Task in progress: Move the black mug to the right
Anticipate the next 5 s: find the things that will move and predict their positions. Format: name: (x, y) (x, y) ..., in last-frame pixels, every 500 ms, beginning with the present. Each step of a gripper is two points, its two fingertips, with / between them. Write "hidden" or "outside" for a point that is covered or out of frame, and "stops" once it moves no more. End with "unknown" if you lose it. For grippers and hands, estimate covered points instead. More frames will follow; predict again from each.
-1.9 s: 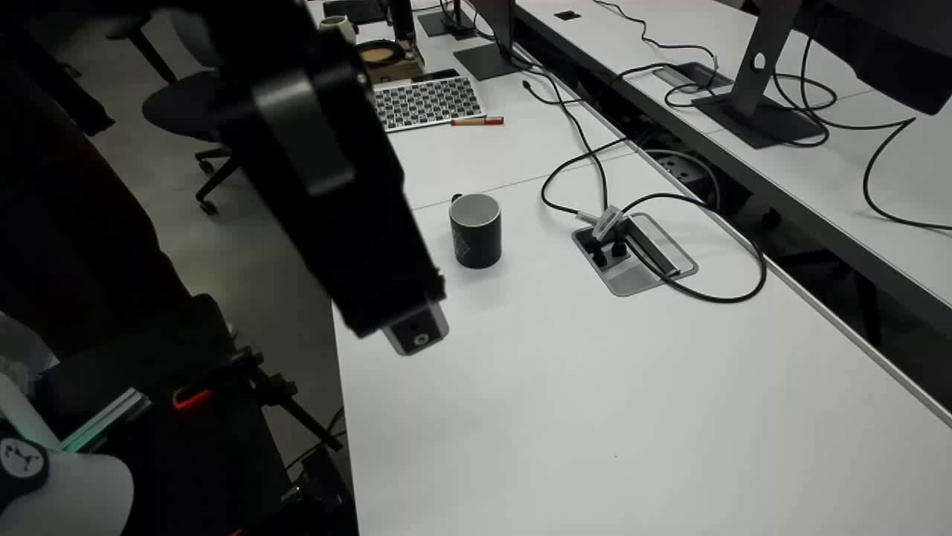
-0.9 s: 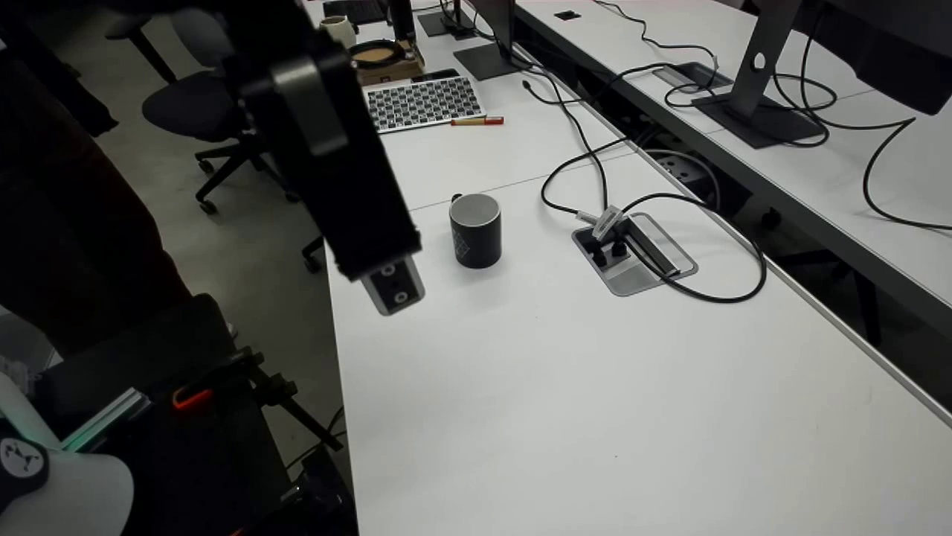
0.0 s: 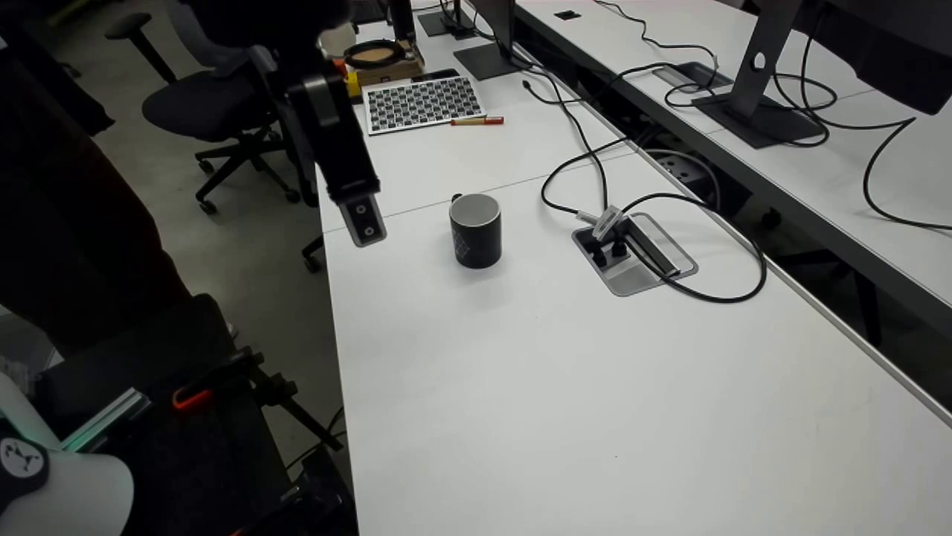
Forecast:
gripper: (374, 243)/(347, 189) (396, 224)/(364, 179) (408, 199)/(370, 151) (425, 165)/(379, 135) (453, 147)/(404, 133) (456, 149)/(407, 135) (443, 161)/(397, 148) (463, 168)/(420, 153) (504, 203)/(465, 185) (504, 238)/(471, 215) (500, 244)/(470, 218)

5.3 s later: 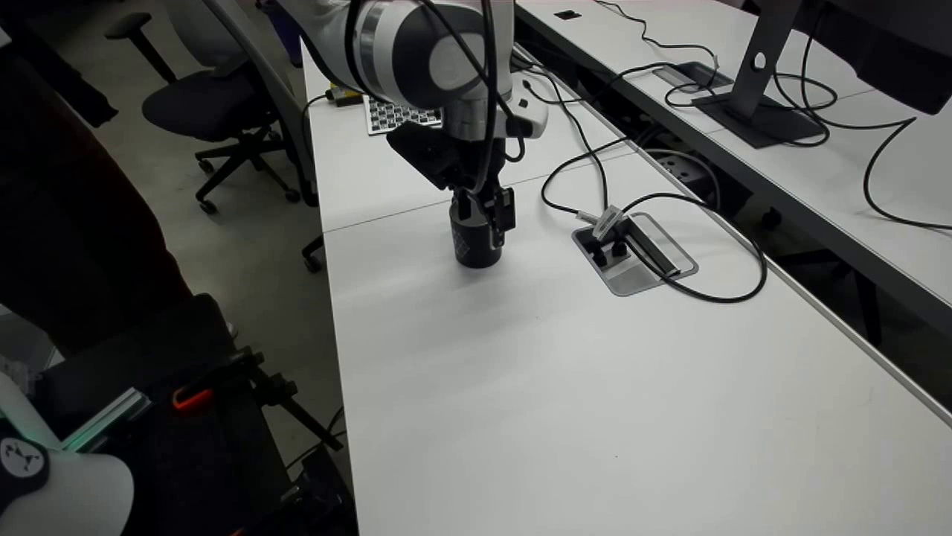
black mug: (476, 231) (476, 231) (468, 229) (476, 237) (492, 252) (501, 259) (506, 264) (556, 308) (585, 335) stops
gripper: (498, 247)/(468, 221) (490, 255)/(473, 239) (484, 247)/(481, 244) (488, 250)/(485, 247) (509, 271)/(506, 268) (516, 280)/(514, 277) (519, 283)/(516, 279) (565, 331)/(563, 327) (595, 370)/(593, 365) stops

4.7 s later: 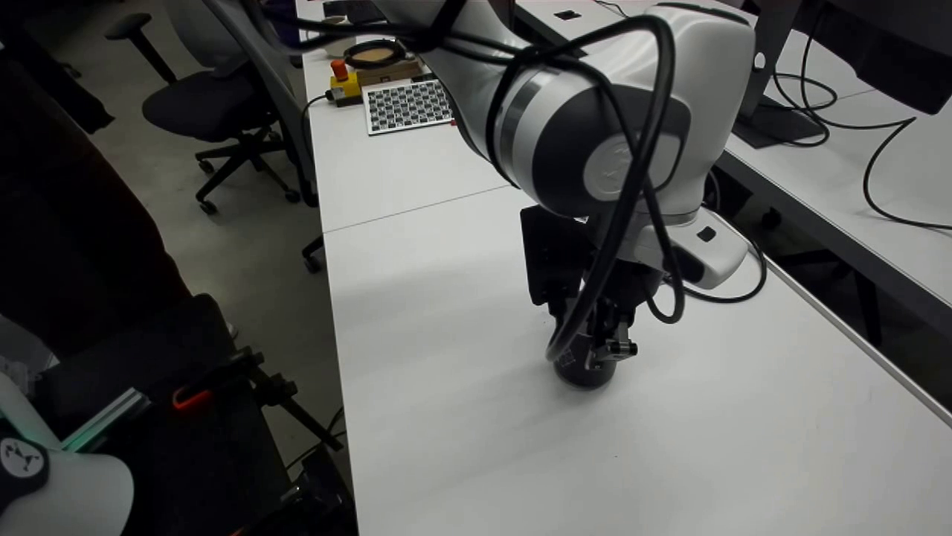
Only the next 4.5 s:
gripper: (595, 371)/(593, 366) (595, 371)/(593, 366) (595, 371)/(593, 366) (595, 371)/(593, 366) (597, 386)/(588, 351) (604, 391)/(589, 336) (634, 376)/(616, 318) (658, 346)/(637, 285) (658, 319)/(621, 262) (651, 292)/(596, 243)

